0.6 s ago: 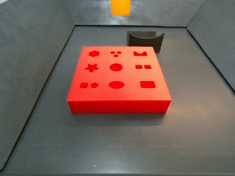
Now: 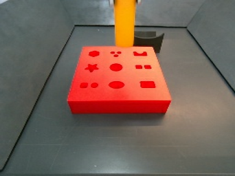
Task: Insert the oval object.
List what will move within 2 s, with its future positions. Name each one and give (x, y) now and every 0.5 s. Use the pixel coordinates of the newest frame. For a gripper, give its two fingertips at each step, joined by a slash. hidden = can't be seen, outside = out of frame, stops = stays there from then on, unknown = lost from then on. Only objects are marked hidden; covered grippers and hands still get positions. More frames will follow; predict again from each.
orange oval peg: (125, 20) (127, 39) (126, 54) (120, 66) (117, 68)
gripper: (135, 2)/(113, 4) (137, 30)/(117, 34) (136, 46)/(117, 48) (129, 58)/(111, 60) (125, 61)/(107, 63)

